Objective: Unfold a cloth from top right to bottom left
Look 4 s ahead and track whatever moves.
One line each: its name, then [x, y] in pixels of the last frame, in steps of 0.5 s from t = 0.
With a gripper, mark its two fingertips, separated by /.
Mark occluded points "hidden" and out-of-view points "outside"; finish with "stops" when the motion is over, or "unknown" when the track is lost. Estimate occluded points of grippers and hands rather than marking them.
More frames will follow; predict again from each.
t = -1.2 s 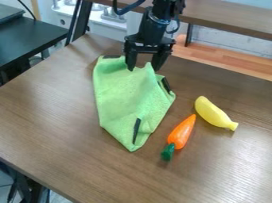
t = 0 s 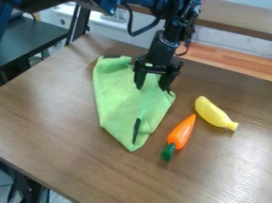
green cloth: [129, 100] [129, 100] [130, 99] [129, 100] [127, 101] [124, 99] [111, 93] [101, 92] [98, 92]
black robot gripper: [139, 89]/[163, 90] [147, 87]/[165, 89] [153, 87]/[162, 86] [142, 81]/[148, 79] [116, 78]/[122, 76] [83, 82]/[88, 80] [51, 81]/[57, 79] [32, 77]/[39, 75] [25, 70]/[36, 69]

